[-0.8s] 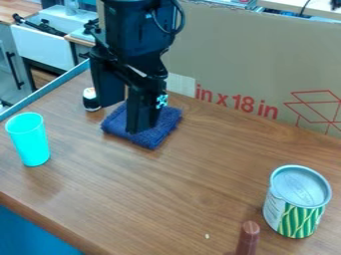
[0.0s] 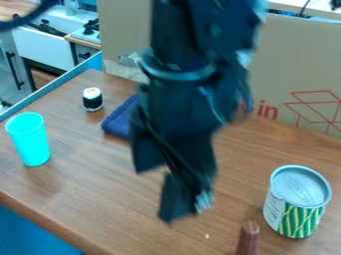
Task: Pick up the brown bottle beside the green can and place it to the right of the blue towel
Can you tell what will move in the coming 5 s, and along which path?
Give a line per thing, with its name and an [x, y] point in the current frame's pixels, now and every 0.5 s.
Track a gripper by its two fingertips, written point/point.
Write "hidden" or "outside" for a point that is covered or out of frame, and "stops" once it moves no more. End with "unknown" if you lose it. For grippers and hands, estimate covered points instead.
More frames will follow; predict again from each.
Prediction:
brown bottle: [244, 252] hidden hidden [244, 252] [244, 252] [219, 172] [207, 124] [213, 127] [217, 131] [219, 135] [220, 136]
black robot gripper: [148, 169]/[173, 219] [178, 190]/[203, 237] [209, 210]/[232, 253] [218, 217]/[242, 253] [233, 236]/[244, 253] [204, 146]/[216, 161] [190, 95]/[203, 106] [200, 103]/[213, 110] [207, 110]/[221, 115] [207, 117]/[225, 122] [204, 111]/[233, 120]

